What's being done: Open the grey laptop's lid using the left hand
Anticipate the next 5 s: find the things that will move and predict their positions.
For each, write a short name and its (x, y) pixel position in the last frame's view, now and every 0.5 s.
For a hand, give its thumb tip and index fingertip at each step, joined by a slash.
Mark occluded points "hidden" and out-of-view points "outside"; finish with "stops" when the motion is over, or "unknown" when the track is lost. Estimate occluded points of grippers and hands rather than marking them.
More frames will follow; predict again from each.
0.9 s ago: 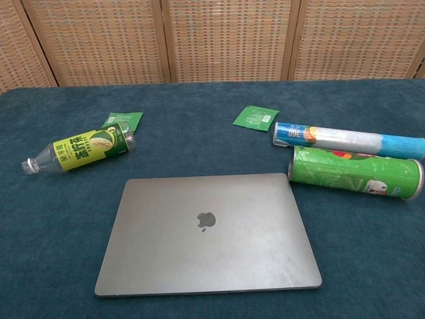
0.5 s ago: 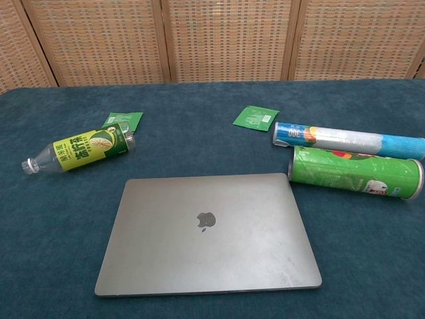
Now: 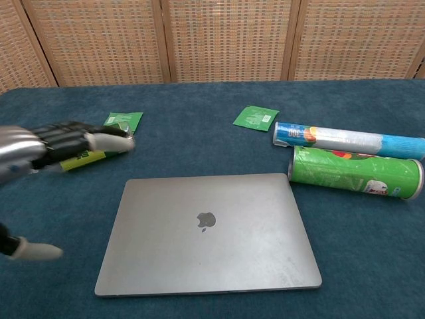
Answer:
grey laptop: (208, 233) (208, 233) (208, 233) (209, 231) (212, 222) (215, 210) (214, 200) (213, 197) (212, 193) (211, 185) (208, 161)
left robot hand: (61, 253)/(133, 144) (172, 286)/(256, 206) (188, 301)/(268, 221) (198, 297)/(272, 226) (208, 272)/(268, 220) (214, 229)/(264, 188) (213, 179)/(256, 138) (210, 157)/(247, 116) (209, 148)/(243, 108) (204, 132)/(236, 92) (188, 95)/(214, 58)
right robot hand: outside outside outside outside outside outside outside (397, 220)/(355, 201) (342, 234)/(305, 220) (332, 238)/(302, 228) (331, 243)/(301, 230)

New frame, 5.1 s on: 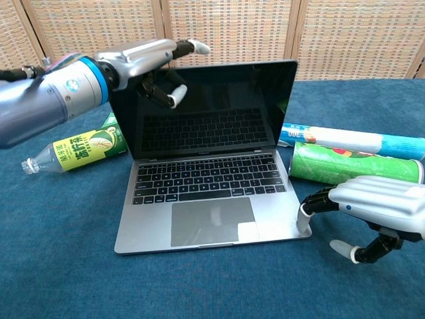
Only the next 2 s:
left robot hand: (184, 87)/(209, 50) (170, 73)/(192, 41) (162, 72)/(184, 39) (129, 9)/(153, 0) outside
right robot hand: (331, 244)/(301, 231) (333, 245)/(302, 231) (334, 245)/(303, 231) (345, 138)/(311, 112) outside

